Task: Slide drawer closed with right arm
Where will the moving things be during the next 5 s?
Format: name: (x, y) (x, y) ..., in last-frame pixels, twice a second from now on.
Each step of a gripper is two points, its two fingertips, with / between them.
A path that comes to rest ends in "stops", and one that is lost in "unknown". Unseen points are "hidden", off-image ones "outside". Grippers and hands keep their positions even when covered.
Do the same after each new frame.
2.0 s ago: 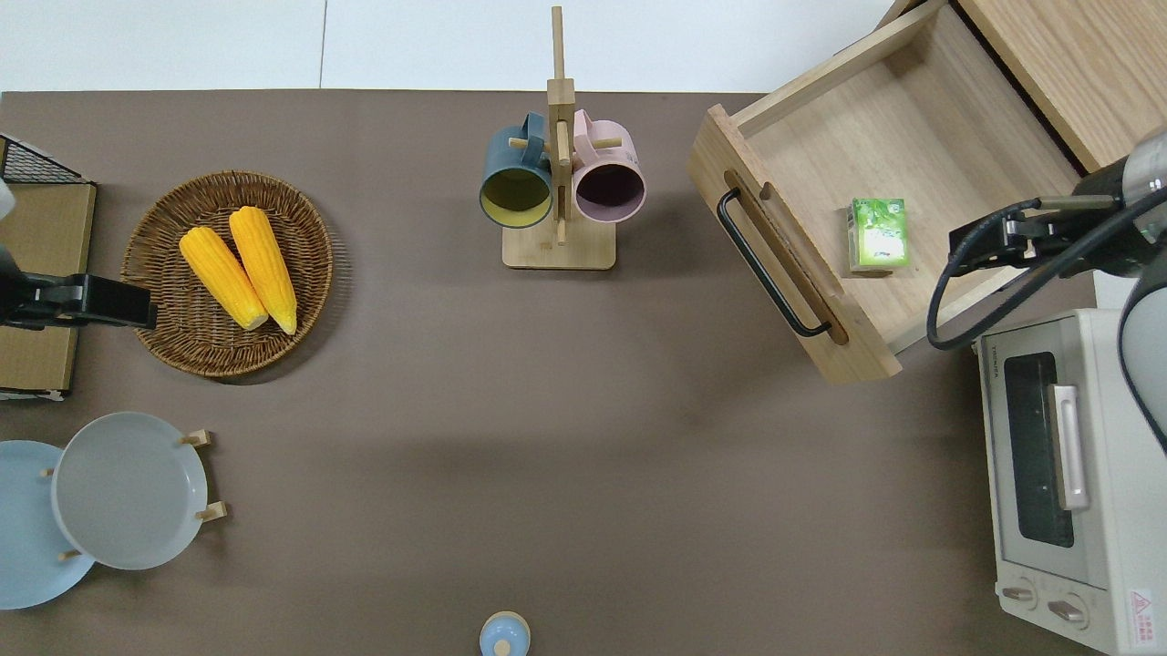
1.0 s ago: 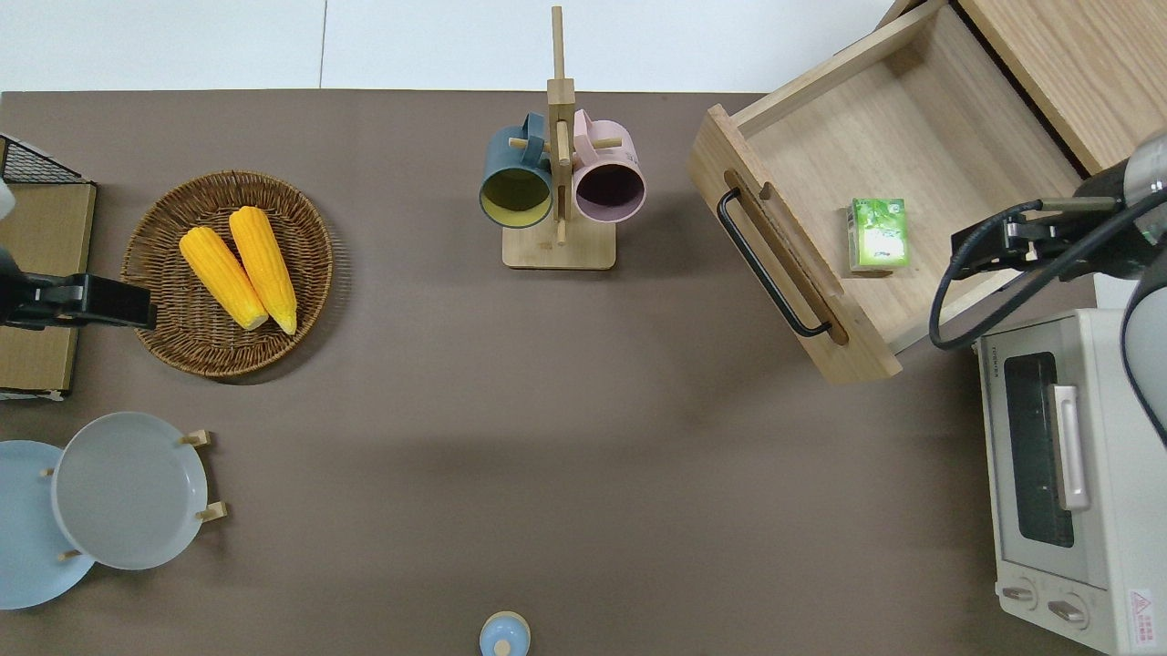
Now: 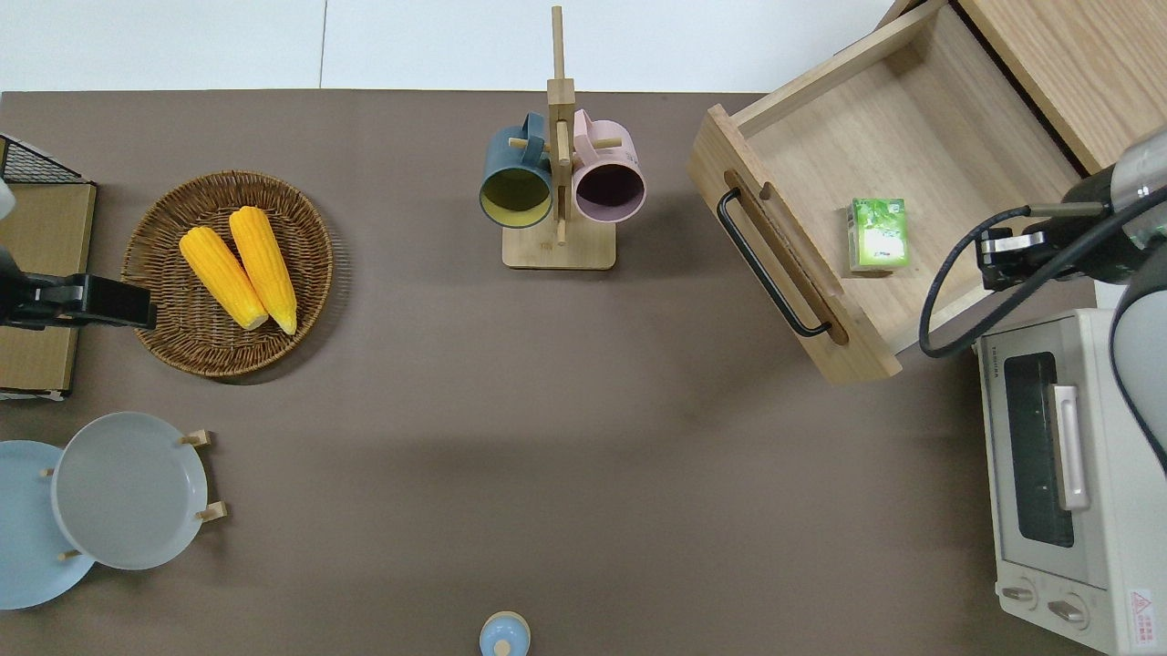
wooden drawer with black handle: (879, 193) (879, 193) (879, 193) (879, 193) (879, 193) (879, 193) (885, 189) (890, 185) (908, 175) (933, 161) (957, 148)
right gripper: (985, 251)/(986, 273) (940, 258)/(942, 280) (821, 279)/(824, 299) (772, 282)/(780, 300) (736, 275)/(745, 291) (735, 271)/(744, 285) (759, 257)/(768, 272) (783, 243)/(792, 258) (808, 229)/(817, 244) (833, 215)/(843, 229) (859, 200)/(868, 215)

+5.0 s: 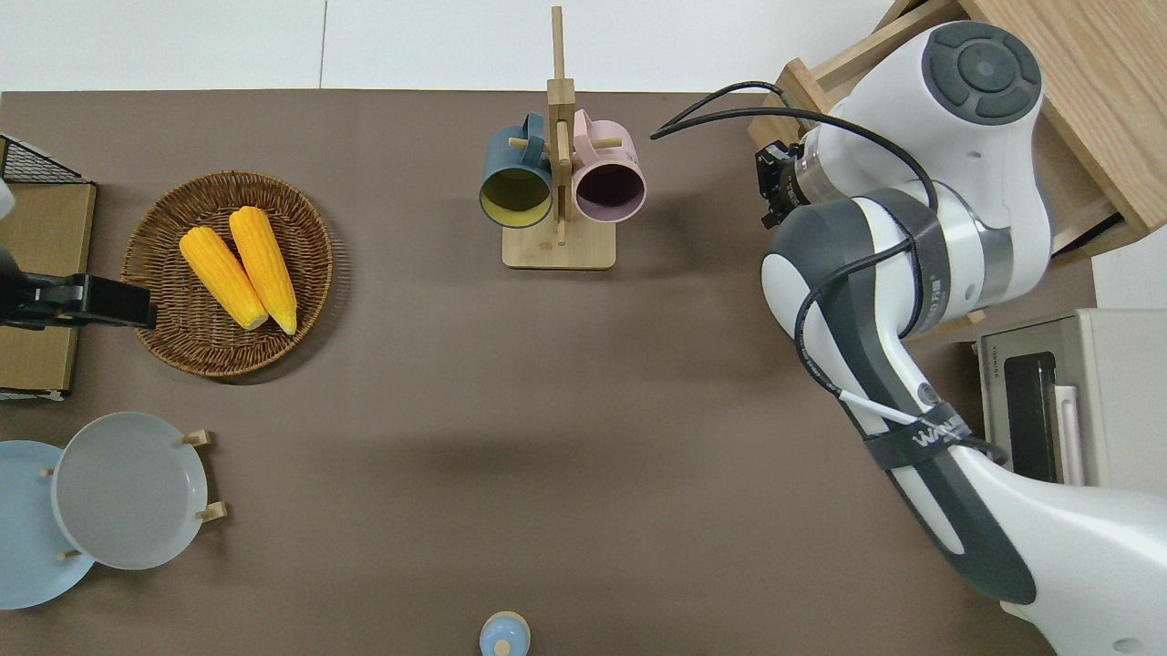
wooden drawer with black handle: (957, 148) (1024, 107) (1034, 102) (1067, 82) (1084, 72) stops
right gripper: (859, 200)/(868, 215) (927, 158)/(936, 173) (937, 153)/(946, 168) (973, 134)/(982, 148) (991, 125)/(1000, 140) (994, 124)/(1003, 139) (994, 126)/(1003, 140) (968, 141)/(977, 156) (945, 160)/(954, 175) (952, 190)/(958, 207) (978, 240)/(981, 261)

